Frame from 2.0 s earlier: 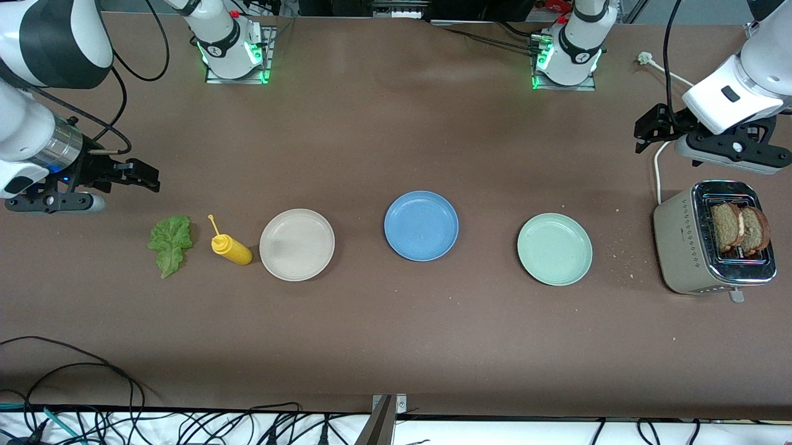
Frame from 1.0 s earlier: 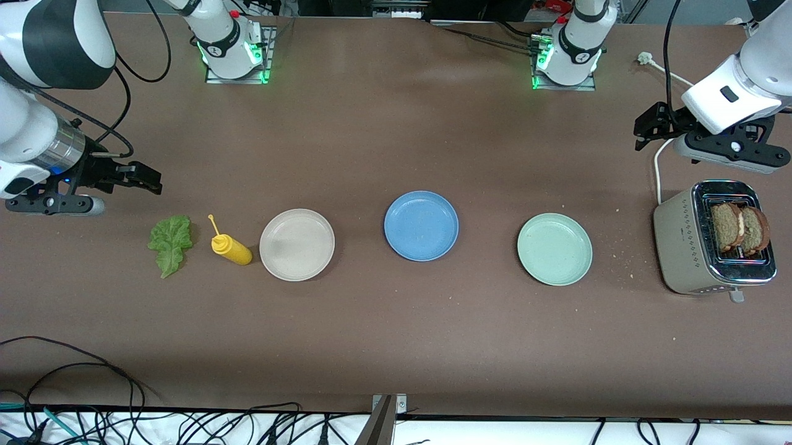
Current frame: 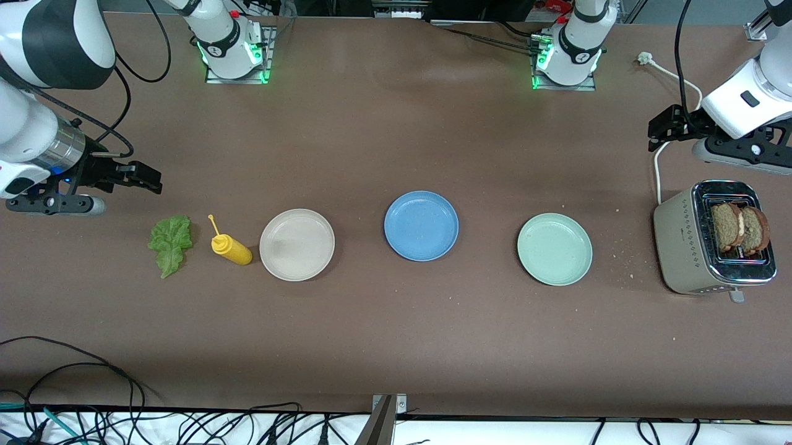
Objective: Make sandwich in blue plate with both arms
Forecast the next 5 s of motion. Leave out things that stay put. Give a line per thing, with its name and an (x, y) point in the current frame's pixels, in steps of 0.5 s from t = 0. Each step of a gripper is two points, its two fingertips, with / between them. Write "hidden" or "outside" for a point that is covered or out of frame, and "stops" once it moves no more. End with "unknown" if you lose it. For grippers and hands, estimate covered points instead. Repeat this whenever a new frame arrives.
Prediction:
robot's left gripper: (652, 146)/(705, 157) (651, 147)/(703, 157) (649, 149)/(701, 159) (651, 149)/(703, 159) (651, 148)/(703, 159) (654, 148)/(707, 158) (652, 148)/(705, 159) (654, 152)/(706, 162) (662, 153)/(714, 162) (723, 184)/(769, 190) (739, 216)/(780, 226)

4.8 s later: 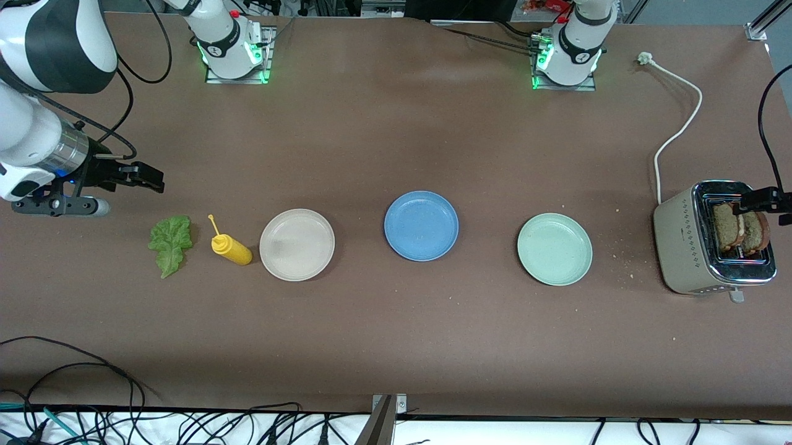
brown bread slice: (726, 227) (725, 227) (724, 226) (724, 225) (718, 222) (668, 212) (570, 201) (513, 208) (456, 215) (432, 221) (433, 224)
robot's left gripper: (736, 211)/(780, 220) (727, 219)/(764, 229) (715, 220)/(747, 229) (723, 221)/(730, 223) (751, 221)/(755, 222) (707, 201)/(711, 203) (558, 181)/(561, 183) (457, 191)/(460, 193) (442, 209)/(444, 210) (444, 219)/(448, 219) (472, 229)/(494, 235)

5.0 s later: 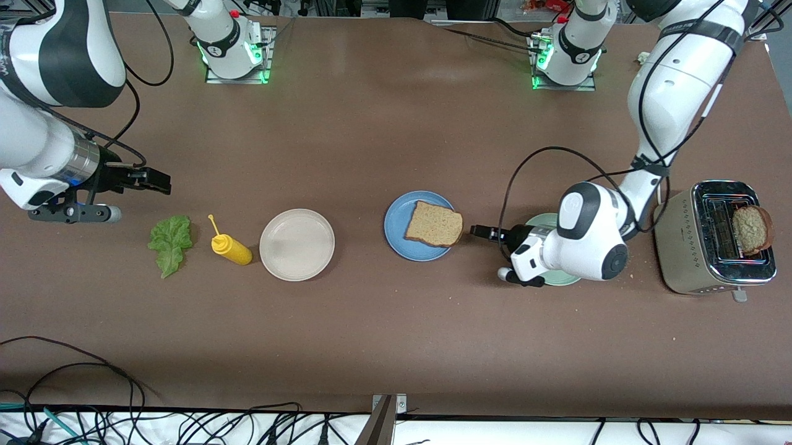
green lettuce leaf: (171, 244) (171, 244) (171, 244) (171, 244) (171, 244) (171, 244) (169, 243) (166, 243) (164, 242) (151, 237) (163, 231)
robot's left gripper: (469, 229)/(489, 234) (540, 234)/(571, 243) (627, 239)/(670, 247) (663, 202)/(715, 210) (675, 177)/(732, 183) (655, 163)/(709, 170) (651, 161)/(705, 167) (652, 162)/(705, 168) (647, 157)/(699, 163) stops
robot's right gripper: (123, 189)/(166, 190) (144, 191)/(187, 190) (139, 201)/(181, 199) (114, 224)/(155, 221) (123, 245)/(161, 239) (135, 241)/(170, 235) (146, 244)/(179, 239) (155, 246)/(177, 242) (164, 246)/(168, 245) (155, 241)/(158, 240) (145, 231)/(149, 230)

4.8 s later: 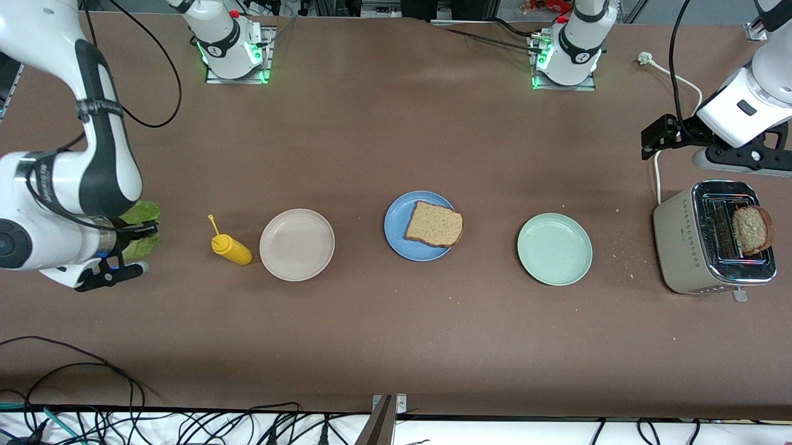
green lettuce leaf: (139, 231) (197, 230) (267, 236) (359, 261) (406, 261) (429, 237) (434, 223) stops
robot's left gripper: (645, 155)/(697, 161) (647, 155)/(699, 161) (650, 155)/(702, 161) (651, 156)/(703, 161) (651, 157)/(703, 162) (663, 159)/(714, 164) (663, 159)/(715, 165) (667, 160)/(718, 165) (667, 160)/(718, 165) (679, 161)/(730, 165) (677, 161)/(728, 165)
robot's right gripper: (144, 233)/(147, 232) (175, 231)/(179, 230) (271, 246)/(274, 245) (366, 272)/(369, 272) (416, 269)/(419, 268) (434, 242)/(437, 242) (434, 227)/(437, 227) (426, 228)/(441, 227) (418, 227)/(449, 225) (373, 232)/(407, 230) (260, 240)/(296, 227)

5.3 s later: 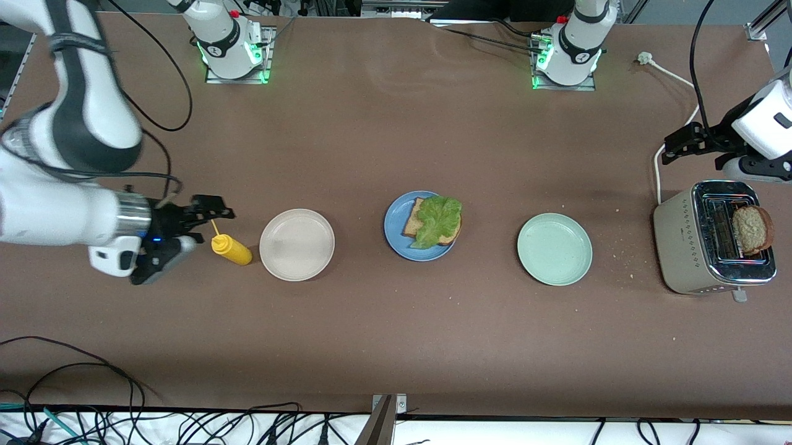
yellow mustard squeeze bottle: (230, 248) (230, 248) (230, 248) (230, 248) (230, 248) (230, 248) (230, 248) (231, 249) (226, 257) (239, 273) (285, 283)
robot's right gripper: (202, 238)/(231, 215) (157, 244)/(167, 211) (179, 255)/(179, 221) (193, 263)/(192, 228) (210, 264)/(210, 230) (220, 263)/(220, 230) (230, 263)/(230, 230) (239, 261)/(239, 236) (233, 259)/(233, 248) (238, 274)/(239, 271) (279, 285)/(281, 282)

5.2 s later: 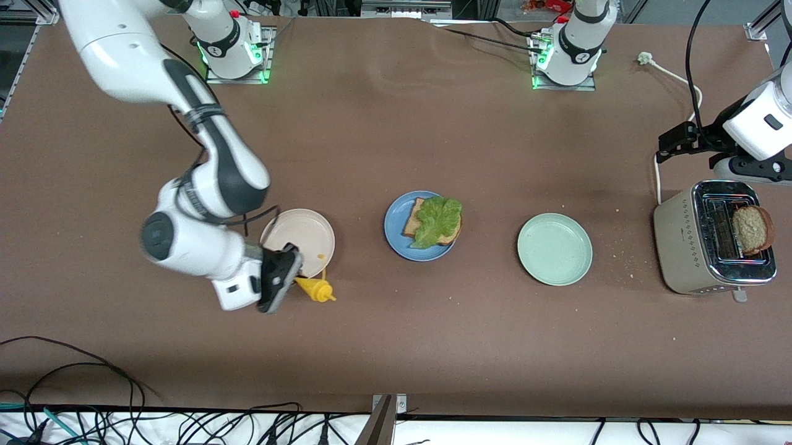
yellow mustard squeeze bottle: (308, 286) (354, 262) (368, 217) (376, 198) (378, 193) (384, 192) (384, 194) (352, 209) (289, 220) (222, 231) (184, 237)
robot's left gripper: (660, 158)/(709, 164) (660, 158)/(709, 164) (665, 158)/(715, 164) (671, 158)/(720, 165) (677, 160)/(727, 166) (677, 161)/(728, 168) (717, 162)/(769, 169) (768, 197)/outside (759, 224)/outside (751, 228)/(768, 230) (753, 228)/(773, 230)
robot's right gripper: (301, 281)/(303, 279) (338, 262)/(339, 260) (359, 218)/(361, 216) (368, 201)/(368, 199) (371, 197)/(370, 196) (379, 193)/(379, 192) (377, 198)/(377, 196) (344, 210)/(346, 208) (265, 230)/(267, 227) (197, 242)/(198, 238) (184, 243)/(184, 240)

